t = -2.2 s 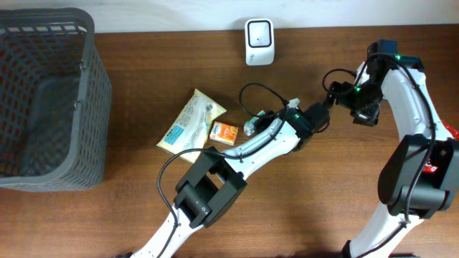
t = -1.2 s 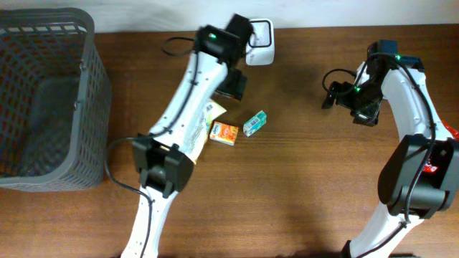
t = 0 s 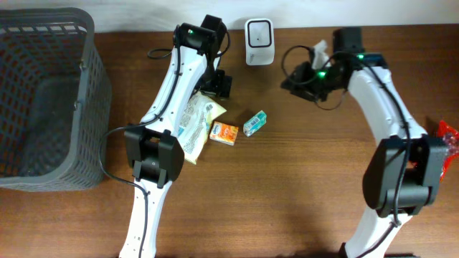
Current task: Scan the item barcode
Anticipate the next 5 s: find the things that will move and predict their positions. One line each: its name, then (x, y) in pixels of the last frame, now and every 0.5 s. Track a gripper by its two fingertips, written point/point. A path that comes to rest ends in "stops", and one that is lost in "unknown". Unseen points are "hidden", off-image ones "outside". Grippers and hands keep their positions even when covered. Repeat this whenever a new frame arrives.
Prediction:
teal tissue pack: (255, 123) (255, 123) (255, 123) (260, 130) (265, 138) stops
robot's left gripper: (189, 93)/(222, 98) (176, 91)/(209, 95) (162, 92)/(196, 95) stops
robot's right gripper: (280, 86)/(286, 90) (251, 96)/(254, 98) (249, 111)/(249, 111) (276, 131)/(276, 131) (263, 128)/(271, 130) (256, 129)/(271, 136) (261, 130)/(269, 134) (267, 134)/(267, 134) (266, 122)/(280, 128) (256, 127)/(270, 134) (263, 135)/(272, 139)

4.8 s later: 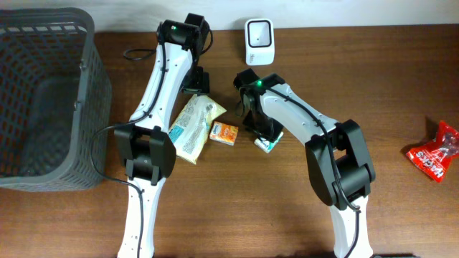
teal tissue pack: (269, 138) (267, 136) (263, 105) (265, 35) (259, 33) (256, 36) (332, 57) (408, 120) (414, 132) stops
robot's left gripper: (163, 93)/(197, 95) (163, 93)/(197, 95) (163, 93)/(197, 95) (164, 92)/(197, 94) (164, 92)/(197, 94) (164, 92)/(197, 94) (164, 92)/(197, 94) (164, 92)/(197, 94) (164, 92)/(197, 94) (167, 86)/(204, 87) (189, 113)/(222, 116)
robot's right gripper: (259, 133)/(271, 138) (268, 136)/(268, 136) (261, 97)/(261, 98) (267, 29)/(267, 29) (263, 29)/(263, 29) (261, 33)/(261, 33) (360, 50)/(361, 50) (428, 127)/(428, 127) (425, 114)/(440, 136) (390, 95)/(405, 126) (388, 94)/(402, 124)

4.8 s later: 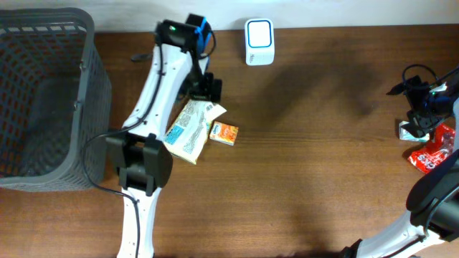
pale yellow wipes bag: (191, 126) (191, 126) (191, 126) (191, 126) (191, 126) (191, 126) (191, 126) (196, 127) (218, 131) (239, 135) (247, 136)
orange tissue pack: (224, 133) (224, 133) (224, 133) (224, 133) (224, 133) (224, 133) (224, 133) (228, 135) (249, 141) (269, 147) (283, 156)
robot's left gripper: (181, 103)/(215, 105) (192, 114)/(225, 118) (194, 114)/(227, 118) (199, 112)/(231, 119) (199, 111)/(231, 117) (198, 119)/(230, 126) (199, 107)/(230, 115) (199, 108)/(223, 115) (244, 117)/(254, 122) (266, 117)/(281, 128) (266, 143)/(266, 143)

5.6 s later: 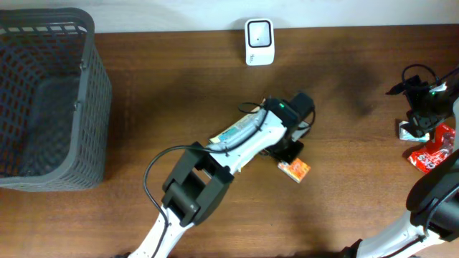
pale yellow wipes bag: (245, 134) (248, 137) (248, 137) (255, 140) (251, 141) (247, 143) (247, 143) (247, 143) (247, 143) (247, 143) (250, 140)
robot's left gripper: (284, 160)/(284, 160) (261, 103)/(261, 103) (255, 120)/(255, 120) (269, 137)/(269, 137) (274, 128)/(274, 128) (244, 150)/(244, 150) (230, 95)/(230, 95) (192, 96)/(226, 99) (187, 105)/(220, 107) (182, 103)/(215, 105) (182, 103)/(215, 104)
robot's right gripper: (387, 93)/(401, 124) (387, 93)/(401, 124) (387, 93)/(401, 124) (387, 93)/(401, 124) (387, 93)/(401, 124) (387, 93)/(401, 124) (387, 93)/(401, 124) (360, 90)/(375, 117) (272, 118)/(298, 119) (266, 133)/(284, 133) (271, 134)/(272, 134)

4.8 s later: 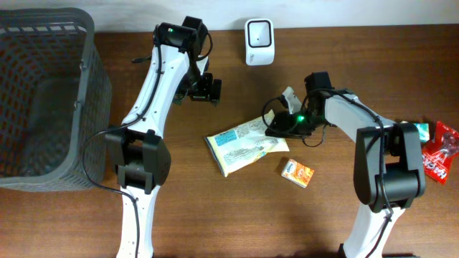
pale yellow wipes bag: (247, 143) (255, 136) (261, 134) (261, 134) (262, 131) (255, 130) (255, 130) (261, 123) (260, 121) (254, 121) (266, 116)
robot's left gripper: (182, 103)/(215, 105) (182, 103)/(215, 104) (203, 106)/(208, 106) (254, 134)/(254, 134) (231, 139)/(231, 139) (218, 120)/(218, 120) (246, 157)/(246, 157) (206, 141)/(206, 141) (194, 124)/(208, 124) stops
robot's right gripper: (267, 134)/(276, 135) (276, 120)/(276, 120) (286, 115)/(293, 115) (287, 133)/(287, 133) (302, 135)/(302, 135) (298, 119)/(298, 119) (275, 118)/(275, 118) (298, 119)/(301, 119) (285, 125)/(313, 133) (278, 123)/(286, 127) (291, 125)/(291, 125)

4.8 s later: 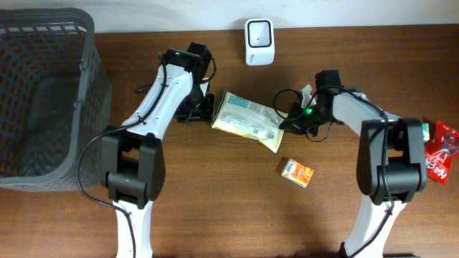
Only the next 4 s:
pale yellow wipes bag: (250, 121) (281, 113) (293, 127) (299, 143) (299, 143) (299, 143) (299, 143) (299, 142) (300, 138)
robot's left gripper: (192, 124)/(209, 124) (196, 124)/(205, 124) (197, 124)/(205, 124) (191, 125)/(200, 125) (186, 124)/(197, 123) (185, 122)/(199, 121) stops
robot's right gripper: (281, 128)/(281, 129) (318, 90)/(318, 90) (285, 97)/(289, 97) (256, 97)/(291, 99) (302, 120)/(333, 111) (300, 138)/(319, 115) (305, 146)/(321, 122) (295, 157)/(306, 131) (301, 148)/(314, 122)

